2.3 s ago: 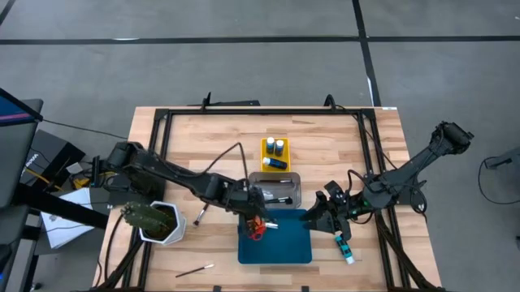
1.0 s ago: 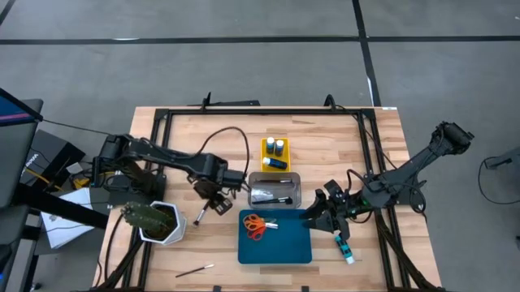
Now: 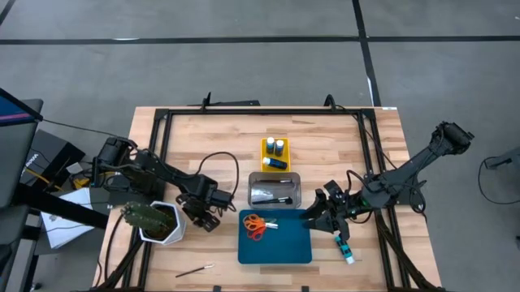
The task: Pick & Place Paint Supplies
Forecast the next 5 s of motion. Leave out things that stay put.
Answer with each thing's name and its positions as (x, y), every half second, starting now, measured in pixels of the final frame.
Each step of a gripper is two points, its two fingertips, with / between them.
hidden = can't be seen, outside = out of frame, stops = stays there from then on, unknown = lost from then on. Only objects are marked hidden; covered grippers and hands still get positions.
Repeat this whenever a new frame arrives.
thick dark-handled paintbrush: hidden hidden hidden hidden hidden hidden hidden (232, 197) (252, 203) (254, 204) (257, 204)
robot's left gripper: (193, 222)/(199, 228) (193, 222)/(198, 227) (196, 224)/(199, 227) (196, 224)/(198, 226) (197, 225)/(197, 225) (198, 224)/(198, 224) (203, 217)/(203, 217) (229, 218)/(229, 218) (251, 221)/(251, 221) (253, 222)/(253, 222) (256, 216)/(256, 216)
robot's right gripper: (302, 225)/(299, 218) (302, 225)/(299, 218) (302, 225)/(299, 218) (302, 225)/(299, 218) (302, 225)/(299, 218) (302, 225)/(299, 218) (300, 222)/(297, 215) (298, 219)/(296, 212) (300, 224)/(296, 213) (297, 217)/(295, 204) (272, 212)/(271, 199)

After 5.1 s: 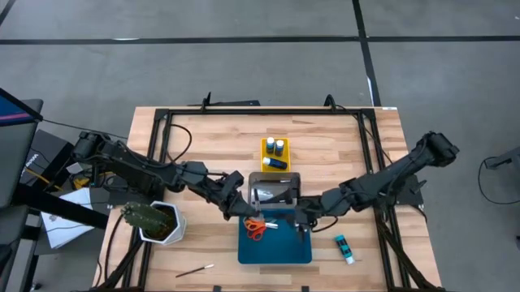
thick dark-handled paintbrush: (258, 204) (249, 192) (245, 182) (248, 177) (248, 177) (248, 177) (246, 180) (246, 186) (252, 183) (265, 177) (277, 186)
robot's left gripper: (257, 216)/(257, 216) (259, 207)/(259, 207) (253, 198)/(253, 198) (256, 195)/(256, 195) (257, 197)/(257, 197) (258, 197)/(258, 197) (255, 201)/(255, 201) (254, 202)/(254, 202) (249, 220)/(249, 222) (245, 227)/(245, 233) (242, 226)/(243, 232)
robot's right gripper: (268, 214)/(267, 201) (267, 216)/(266, 203) (263, 213)/(263, 202) (257, 193)/(259, 185) (254, 183)/(255, 177) (243, 195)/(243, 190) (244, 192)/(244, 188) (245, 193)/(244, 191) (246, 194)/(245, 193) (264, 183)/(264, 181) (284, 192)/(284, 190)

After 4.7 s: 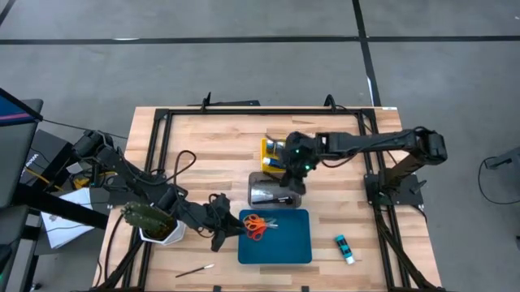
thick dark-handled paintbrush: (279, 180) (276, 191) stops
robot's left gripper: (244, 227)/(245, 233) (241, 224)/(242, 230) (241, 224)/(242, 229) (241, 224)/(242, 229) (241, 224)/(242, 229) (240, 223)/(241, 229) (244, 218)/(245, 224) (245, 209)/(246, 216) (227, 221)/(229, 226) (221, 242)/(223, 248) (225, 266)/(225, 272)
robot's right gripper: (279, 186)/(279, 184) (281, 195)/(281, 192) (282, 196)/(282, 194) (281, 192)/(281, 189) (281, 191)/(281, 186) (278, 175)/(279, 170) (300, 185)/(299, 179) (335, 182)/(334, 176) (354, 165)/(354, 160) (366, 173)/(365, 168) (369, 183)/(368, 176)

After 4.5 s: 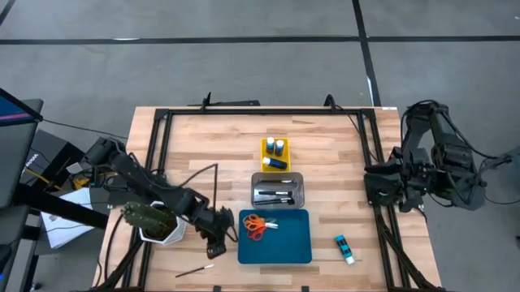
robot's left gripper: (221, 242)/(223, 248) (225, 266)/(225, 272) (230, 248)/(230, 255) (236, 240)/(235, 248) (227, 273)/(224, 282) (221, 280)/outside (217, 268)/(214, 278) (212, 252)/(208, 262) (207, 227)/(204, 235) (202, 248)/(200, 255) (208, 257)/(207, 265)
robot's right gripper: (366, 173)/(365, 168) (369, 183)/(368, 176) (370, 184)/(369, 177) (370, 184)/(369, 177) (370, 184)/(369, 177) (370, 184)/(369, 177) (371, 185)/(369, 178) (373, 188)/(371, 181) (373, 187)/(371, 181) (369, 182)/(368, 175) (368, 181)/(367, 174)

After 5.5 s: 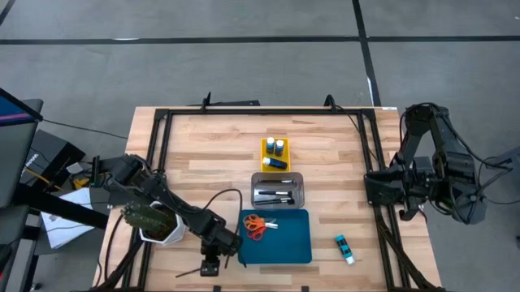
thin paintbrush: (195, 271) (195, 271) (195, 271) (195, 271) (195, 271) (195, 271) (194, 270) (194, 270) (196, 268) (202, 264) (208, 260)
robot's left gripper: (211, 265)/(210, 273) (213, 266)/(213, 272) (213, 266)/(213, 272) (214, 265)/(213, 271) (212, 265)/(212, 271) (212, 266)/(211, 271) (213, 265)/(213, 270) (212, 267)/(212, 270) (211, 269)/(211, 269) (216, 265)/(216, 265) (224, 254)/(224, 255)

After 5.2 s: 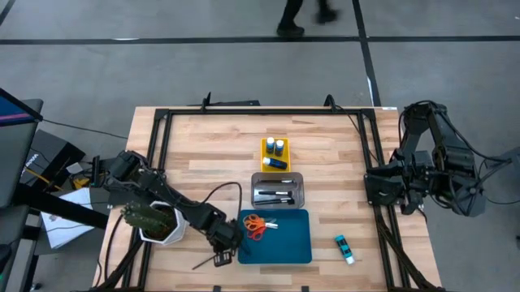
thin paintbrush: (210, 259) (216, 240) (222, 221) (228, 203) (247, 193) (266, 183) (273, 184) (276, 186) stops
robot's left gripper: (225, 251)/(225, 251) (221, 240)/(221, 240) (228, 212)/(228, 212) (238, 195)/(238, 195) (248, 179)/(248, 179) (275, 174)/(275, 174) (287, 181)/(287, 181) (288, 181)/(288, 181) (287, 182)/(287, 182) (290, 183)/(290, 183) (296, 183)/(296, 183)
robot's right gripper: (368, 176)/(367, 170) (369, 173)/(367, 167) (368, 173)/(367, 167) (369, 172)/(367, 166) (369, 172)/(367, 166) (368, 172)/(367, 166) (369, 170)/(367, 164) (369, 163)/(368, 158) stops

